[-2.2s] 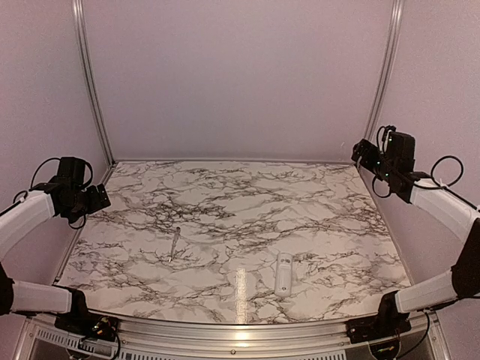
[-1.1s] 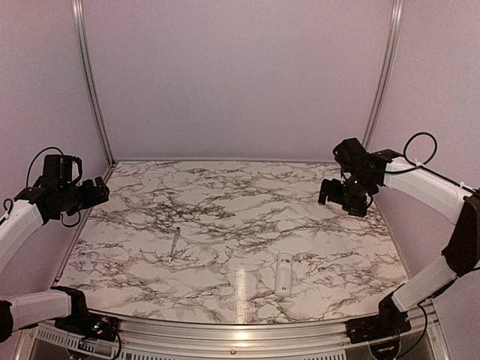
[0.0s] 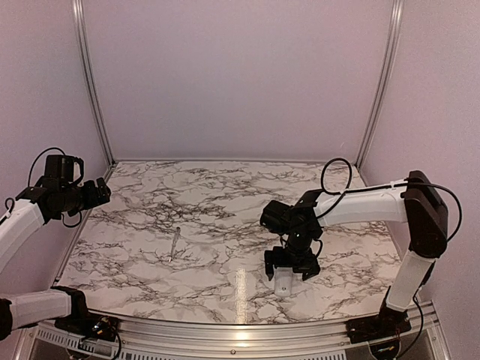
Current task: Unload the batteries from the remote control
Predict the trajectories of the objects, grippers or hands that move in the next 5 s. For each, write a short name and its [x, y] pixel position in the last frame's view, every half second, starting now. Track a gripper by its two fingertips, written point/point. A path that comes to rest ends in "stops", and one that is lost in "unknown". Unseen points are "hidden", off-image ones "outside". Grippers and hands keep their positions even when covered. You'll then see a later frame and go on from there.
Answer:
white remote control: [283, 274] [283, 274] [283, 274] [283, 274] [283, 274] [283, 274] hidden hidden hidden hidden [238, 241]
robot's left gripper: [84, 201]/[110, 191] [86, 203]/[112, 193] [87, 203]/[112, 193] [87, 203]/[112, 193] [86, 203]/[112, 193] [86, 203]/[111, 193] [86, 203]/[111, 193] [90, 203]/[115, 194] [114, 205]/[133, 196] [142, 215]/[157, 207] [175, 222]/[187, 212]
robot's right gripper: [270, 278]/[302, 279] [274, 285]/[304, 286] [271, 284]/[295, 284] [275, 287]/[291, 286] [277, 289]/[294, 288] [278, 290]/[295, 289] [278, 289]/[293, 288] [278, 287]/[293, 284] [264, 275]/[279, 270] [250, 264]/[264, 258] [239, 256]/[252, 248]

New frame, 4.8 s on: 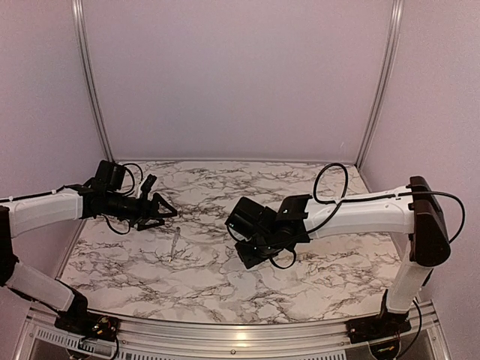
white remote control: [243, 245] [232, 238] [224, 233] [222, 233] [222, 232] [221, 230] [223, 215] [227, 195] [226, 182] [223, 177] [222, 182]
robot's left gripper: [163, 222]/[176, 213] [190, 221]/[200, 211] [204, 226]/[212, 216] [212, 229]/[216, 222] [215, 231]/[218, 228] [216, 231]/[218, 228] [218, 209]/[220, 205] [221, 191]/[222, 186] [220, 180]/[221, 175] [217, 173]/[217, 169] [216, 185]/[217, 176]
robot's right gripper: [242, 257]/[256, 250] [234, 253]/[246, 244] [227, 249]/[238, 239] [226, 249]/[237, 238] [226, 250]/[237, 239] [220, 253]/[243, 234] [232, 214]/[259, 211] [235, 188]/[250, 199] [231, 179]/[238, 188] [232, 175]/[234, 179] [231, 185]/[232, 188]

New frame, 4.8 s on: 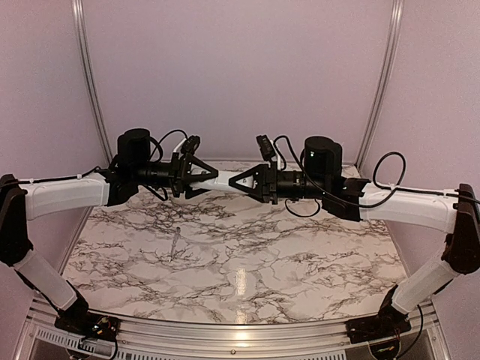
white remote control: [222, 181] [221, 185] [221, 184] [220, 183] [205, 179] [184, 172] [178, 179] [182, 186] [196, 191] [202, 192] [206, 192]
robot's left gripper: [216, 185]/[217, 174] [215, 188]/[215, 177] [213, 186]/[212, 178] [212, 185]/[211, 181] [209, 187]/[211, 184] [180, 170]/[183, 166] [175, 185]/[177, 181] [177, 186]/[178, 181] [196, 194]/[197, 189] [202, 195]/[204, 190] [205, 192]/[207, 187]
robot's right gripper: [230, 182]/[232, 185] [231, 185]/[232, 187] [231, 183]/[233, 185] [231, 184]/[232, 186] [232, 186]/[240, 192] [251, 172]/[264, 177] [246, 159]/[262, 166] [225, 160]/[241, 167] [214, 169]/[231, 175] [216, 172]/[233, 179] [217, 176]/[234, 182]

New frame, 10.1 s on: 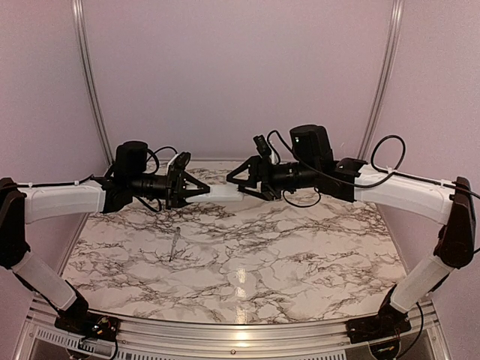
white remote control: [211, 193] [208, 192] [207, 190] [205, 189] [203, 188] [201, 191] [202, 195] [212, 202] [212, 202] [212, 197] [212, 188]
robot's left gripper: [208, 195]/[210, 190] [206, 194]/[207, 190] [205, 192]/[206, 187] [204, 190]/[205, 186] [202, 189]/[203, 185] [200, 191]/[201, 187] [199, 197]/[200, 193] [210, 204]/[211, 200] [210, 202]/[212, 199] [207, 199]/[209, 196] [208, 189]/[209, 185]
robot's right gripper: [227, 179]/[238, 189] [226, 177]/[235, 187] [226, 172]/[234, 184] [225, 169]/[232, 182] [224, 168]/[230, 181] [221, 170]/[227, 183] [218, 177]/[224, 191] [198, 172]/[197, 185] [195, 175]/[199, 184] [219, 170]/[230, 178] [223, 157]/[240, 171]

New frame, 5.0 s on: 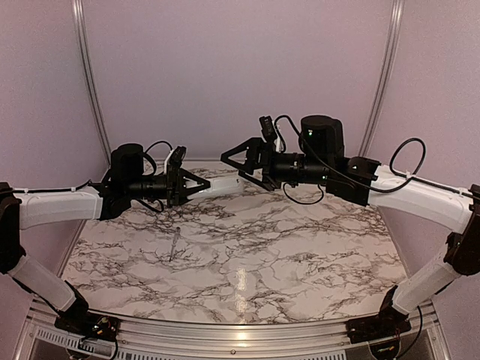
white remote control: [211, 187] [212, 181] [214, 176] [215, 174] [216, 174] [217, 174] [217, 174] [217, 176] [214, 175] [210, 172] [209, 171]
robot's left gripper: [208, 189]/[209, 185] [209, 182]/[209, 177] [211, 177]/[212, 172] [211, 177]/[212, 172] [212, 176]/[213, 171] [213, 177]/[214, 172] [213, 177]/[214, 172] [213, 178]/[214, 174] [212, 178]/[213, 174] [207, 176]/[208, 173] [206, 173]/[207, 170]
robot's right gripper: [223, 157]/[240, 171] [224, 154]/[241, 170] [224, 149]/[242, 166] [225, 142]/[244, 159] [227, 144]/[247, 161] [225, 145]/[244, 161] [225, 146]/[243, 162] [227, 148]/[243, 167] [227, 146]/[240, 166] [226, 142]/[234, 164] [227, 140]/[233, 162]

